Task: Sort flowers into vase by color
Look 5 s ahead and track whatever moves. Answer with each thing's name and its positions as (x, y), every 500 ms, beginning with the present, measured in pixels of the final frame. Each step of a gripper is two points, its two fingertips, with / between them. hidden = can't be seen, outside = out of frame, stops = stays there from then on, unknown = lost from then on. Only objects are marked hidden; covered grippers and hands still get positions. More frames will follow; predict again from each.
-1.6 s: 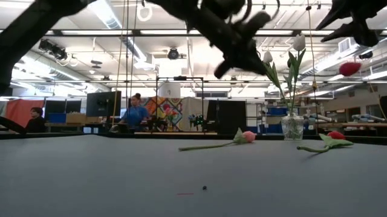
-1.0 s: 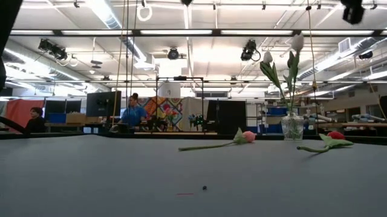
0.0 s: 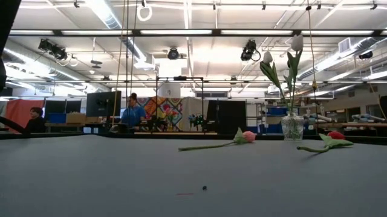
robot's left gripper: outside outside outside outside outside outside (252, 3)/outside (258, 19)/outside (261, 78)/(278, 68) (250, 100)/(264, 93) (231, 127)/(244, 124)
robot's right gripper: outside outside outside outside/(295, 0) outside outside outside outside outside outside outside

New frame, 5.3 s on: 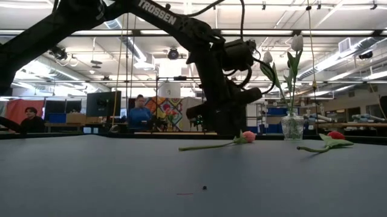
pink rose with stem: (225, 141) (224, 141) (237, 112) (260, 64) (283, 15) (293, 5) (317, 2) (316, 7) (314, 11) hidden hidden
robot's left gripper: (225, 139)/(238, 137) (229, 145)/(240, 143) (236, 146)/(236, 146) (257, 90)/(258, 90) (297, 1)/outside outside outside outside outside outside outside
robot's right gripper: outside outside outside outside/(320, 2) outside outside outside outside outside outside outside

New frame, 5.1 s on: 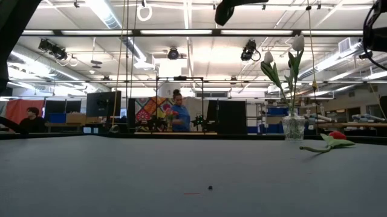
red rose with stem: (331, 142) (331, 142) (331, 142) (331, 142) (331, 142) (331, 142) (331, 142) (331, 142) (331, 142) (326, 143) (320, 143)
robot's left gripper: outside outside outside outside outside (272, 11)/outside (290, 77)/(304, 66) (305, 120)/(320, 114) (316, 115)/(331, 112) (332, 146)/(351, 146) (309, 158)/(321, 160)

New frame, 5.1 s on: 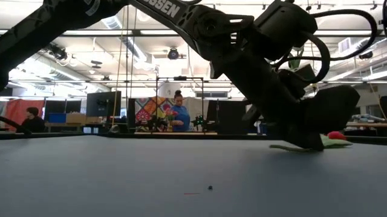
red rose with stem: (318, 143) (307, 99) (296, 54) (275, 7) hidden hidden hidden hidden hidden hidden hidden
robot's left gripper: (307, 161)/(317, 163) (303, 148)/(303, 148) (287, 55)/(287, 55) (263, 3)/(263, 3) outside outside outside outside outside outside outside

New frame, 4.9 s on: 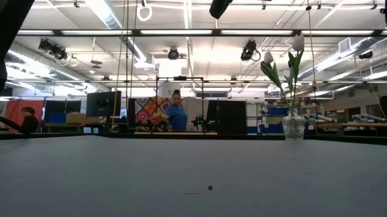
robot's left gripper: outside (277, 4)/outside (294, 34)/(308, 18) (316, 61)/(335, 46) outside outside outside outside (377, 111)/outside (354, 133)/(380, 131) (343, 135)/(367, 134)

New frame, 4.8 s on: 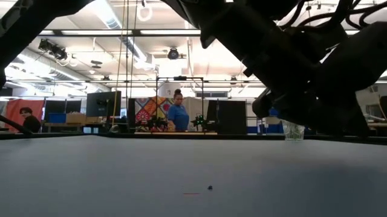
pale pink long-stemmed flower: hidden hidden hidden hidden hidden hidden (366, 135) (346, 101) (324, 61) (330, 47) (323, 18)
robot's left gripper: (344, 134)/(368, 134) (340, 137)/(364, 137) (338, 140)/(361, 141) (336, 141)/(359, 142) (332, 130)/(355, 126) (337, 128)/(361, 123) (334, 134)/(356, 130) (334, 76)/(347, 65) (317, 47)/(327, 36) (319, 17)/(320, 16) outside
robot's right gripper: outside outside outside outside outside outside outside (329, 96)/(330, 97) (289, 30)/(289, 30) outside outside

